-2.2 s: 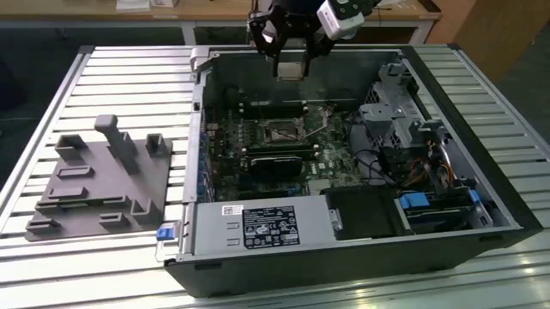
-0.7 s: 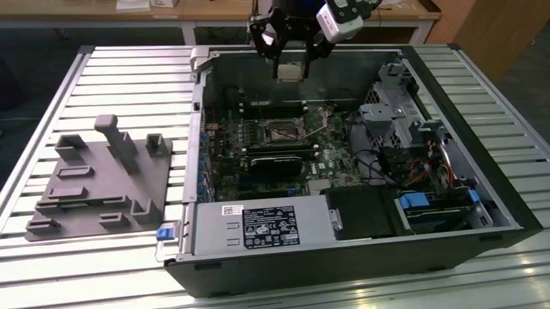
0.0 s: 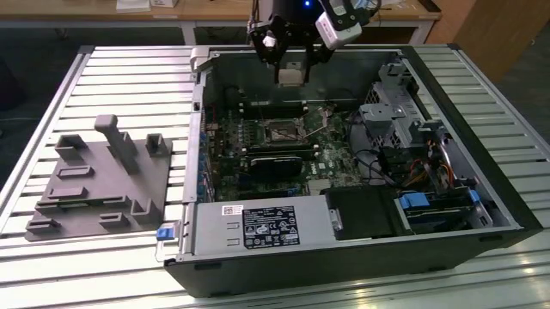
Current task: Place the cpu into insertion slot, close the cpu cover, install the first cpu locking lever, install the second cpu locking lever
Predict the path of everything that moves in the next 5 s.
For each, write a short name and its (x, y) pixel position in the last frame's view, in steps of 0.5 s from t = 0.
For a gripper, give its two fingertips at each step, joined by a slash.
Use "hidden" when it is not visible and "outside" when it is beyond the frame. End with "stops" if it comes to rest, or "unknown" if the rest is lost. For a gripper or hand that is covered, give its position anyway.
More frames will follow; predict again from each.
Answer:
silver square CPU: (290, 77) (292, 80) (292, 82) (293, 85) (293, 88) (294, 90) (292, 93) (291, 95) (290, 97) (289, 100) (289, 102)
gripper: (304, 88)/(280, 88) (305, 90)/(281, 91) (305, 92)/(281, 93) (305, 94)/(282, 96) (306, 97)/(283, 98) (307, 99)/(283, 101) (305, 101)/(282, 103) (304, 103)/(281, 105) (303, 105)/(280, 107) stops

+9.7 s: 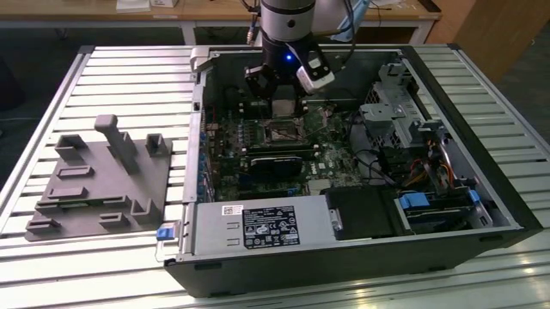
gripper: (295, 114)/(274, 115) (295, 115)/(274, 115) (296, 116)/(275, 115) (297, 117)/(276, 115) (297, 119)/(276, 115) (297, 120)/(277, 115) (298, 121)/(278, 115) (298, 123)/(279, 115) (297, 124)/(280, 115) stops

